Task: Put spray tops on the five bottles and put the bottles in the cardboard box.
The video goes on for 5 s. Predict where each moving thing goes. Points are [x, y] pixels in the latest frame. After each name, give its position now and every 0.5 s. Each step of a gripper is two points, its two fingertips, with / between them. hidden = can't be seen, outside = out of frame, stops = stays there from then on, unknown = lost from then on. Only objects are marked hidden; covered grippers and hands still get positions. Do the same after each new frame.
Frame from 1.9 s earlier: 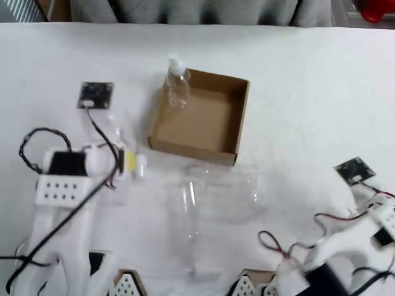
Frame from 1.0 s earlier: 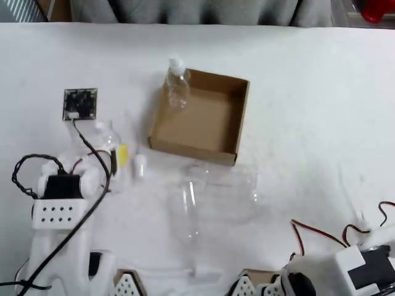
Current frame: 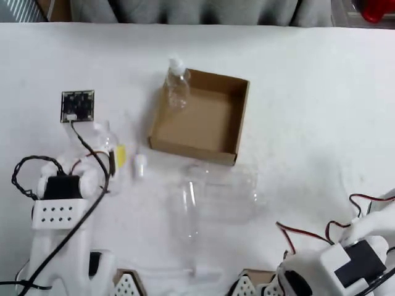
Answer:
white spray top: [354, 208] [354, 208] [352, 210] [313, 209] [295, 211] [291, 214] stops
right gripper: [356, 231]/[378, 216] [354, 227]/[368, 218] [352, 227]/[365, 219] [322, 221]/[326, 208] [306, 222]/[306, 207] [306, 223]/[314, 208] [321, 215]/[338, 213] [328, 205]/[344, 219] [314, 202]/[330, 221] [310, 203]/[326, 223] [309, 204]/[321, 223]

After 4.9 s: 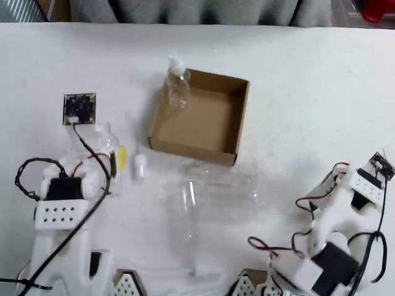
clear plastic bottle: [107, 162] [107, 162] [105, 155] [127, 149] [149, 142] [152, 149] [155, 156] [155, 158] [154, 156] stops
white spray top: [290, 215] [295, 213] hidden hidden [296, 65] [248, 78] [201, 92] [172, 93] [168, 87] [170, 83] [169, 80]
left gripper: [94, 152]/[123, 149] [94, 152]/[123, 149] [91, 142]/[119, 139] [115, 134]/[146, 138] [139, 127]/[173, 136] [144, 132]/[177, 144] [150, 138]/[180, 152] [149, 139]/[178, 157] [147, 138]/[176, 155] stops
right gripper: [309, 203]/[322, 224] [308, 205]/[317, 219] [333, 175]/[346, 185] [307, 113]/[329, 118] [281, 52]/[312, 51] [232, 68]/[260, 61] [183, 84]/[209, 71] [153, 86]/[177, 72] [150, 80]/[173, 66] [152, 76]/[174, 62] [151, 71]/[174, 58]

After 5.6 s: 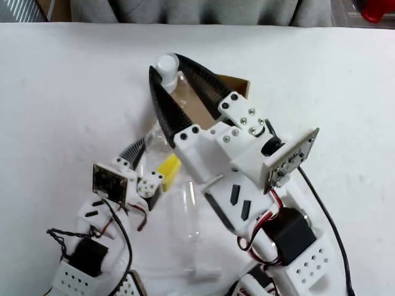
clear plastic bottle: [154, 153] [153, 153] [150, 152] [150, 153] [150, 152] [150, 152] [151, 153] [151, 152] [138, 146] [123, 133] [116, 118]
white spray top: [169, 75] [163, 80] [156, 91] [156, 104] [156, 111] [156, 118] [154, 123] [155, 122] [134, 113] [105, 99] [92, 82]
left gripper: [146, 137]/[177, 152] [145, 136]/[175, 152] [139, 134]/[171, 150] [140, 134]/[170, 151] [140, 134]/[173, 147] [140, 133]/[176, 142] [140, 134]/[175, 145] [140, 134]/[175, 144] [126, 128]/[159, 133] [107, 120]/[139, 117] [101, 110]/[131, 101]
right gripper: [151, 65]/[173, 53] [146, 70]/[168, 58] [138, 80]/[159, 70] [141, 91]/[160, 82] [151, 82]/[165, 76] [161, 73]/[170, 70] [154, 78]/[161, 76] [152, 78]/[158, 76] [154, 77]/[161, 75] [153, 93]/[161, 90] [142, 130]/[150, 125]

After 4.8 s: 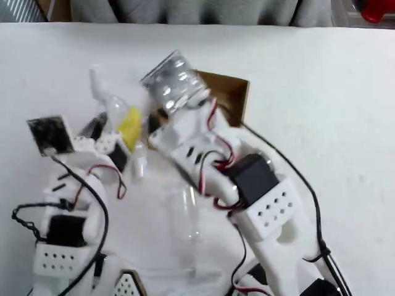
clear plastic bottle: [120, 121] [111, 113] [101, 111] [95, 110] [106, 114] [121, 115] [135, 112] [150, 108] [159, 105] [167, 101] [170, 106]
white spray top: [99, 87] [81, 74] [64, 75] [46, 93] [61, 93] [87, 87] [113, 82] [140, 77] [153, 72] [163, 68] [167, 74]
left gripper: [105, 113]/[136, 107] [96, 105]/[124, 91] [83, 104]/[111, 87] [74, 105]/[102, 90] [86, 108]/[113, 93] [103, 106]/[130, 94] [120, 97]/[151, 92] [137, 89]/[172, 90] [146, 86]/[180, 88] [154, 86]/[185, 86] [157, 90]/[187, 91]
right gripper: [151, 114]/[159, 110] [128, 155]/[135, 149] [126, 170]/[133, 163] [131, 168]/[138, 161] [154, 158]/[161, 151] [192, 157]/[199, 152] [246, 173]/[253, 172] [300, 189]/[307, 191] [307, 193]/[315, 195] [303, 193]/[310, 195] [303, 193]/[310, 195]

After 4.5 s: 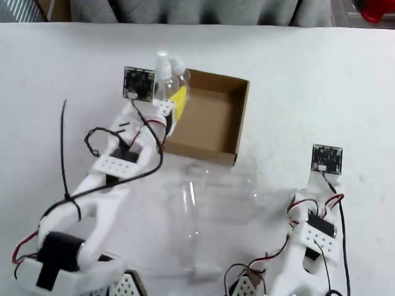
clear plastic bottle: [167, 101] [170, 106] [172, 107] [173, 108] [173, 108] [172, 108] stops
white spray top: [163, 68] [167, 74] [169, 76] [171, 76] [170, 76] [171, 77] [175, 79] [178, 81] [176, 83] stops
left gripper: [154, 86]/[185, 86] [157, 90]/[187, 91] [160, 92]/[188, 93] [162, 92]/[189, 94] [161, 92]/[189, 95] [160, 93]/[192, 97] [160, 93]/[199, 100] [160, 93]/[206, 104] [160, 95]/[205, 107] [158, 98]/[204, 111] [151, 108]/[199, 125]

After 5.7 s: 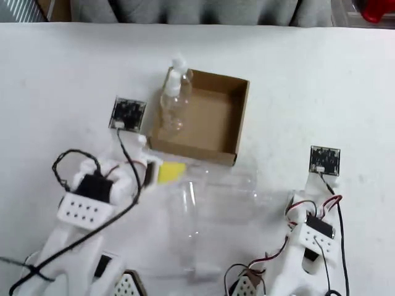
clear plastic bottle: [187, 217] [187, 217] [187, 217] [185, 216] [174, 212] [164, 208] [123, 196] [83, 184] [89, 180] [93, 178] [94, 178]
left gripper: [139, 147]/[185, 168] [153, 171]/[196, 195] [167, 195]/[206, 221] [167, 201]/[207, 228] [166, 200]/[189, 216] [155, 197]/[179, 215] [112, 190]/[139, 197] [68, 183]/[99, 178] [66, 179]/[105, 176] [72, 176]/[100, 189] [78, 176]/[93, 203]

